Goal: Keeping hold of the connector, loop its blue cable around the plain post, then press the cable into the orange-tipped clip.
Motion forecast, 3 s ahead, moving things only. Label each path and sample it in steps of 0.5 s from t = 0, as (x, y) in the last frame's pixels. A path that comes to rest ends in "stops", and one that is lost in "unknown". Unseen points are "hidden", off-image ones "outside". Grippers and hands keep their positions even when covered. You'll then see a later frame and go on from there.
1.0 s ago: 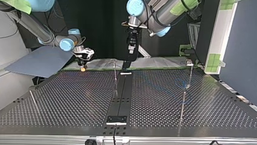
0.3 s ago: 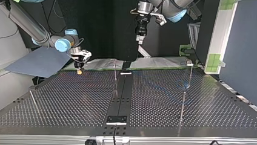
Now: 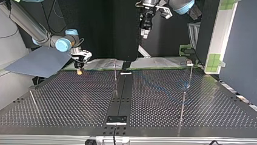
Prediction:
robot's left gripper: (144, 36) (147, 32) stops

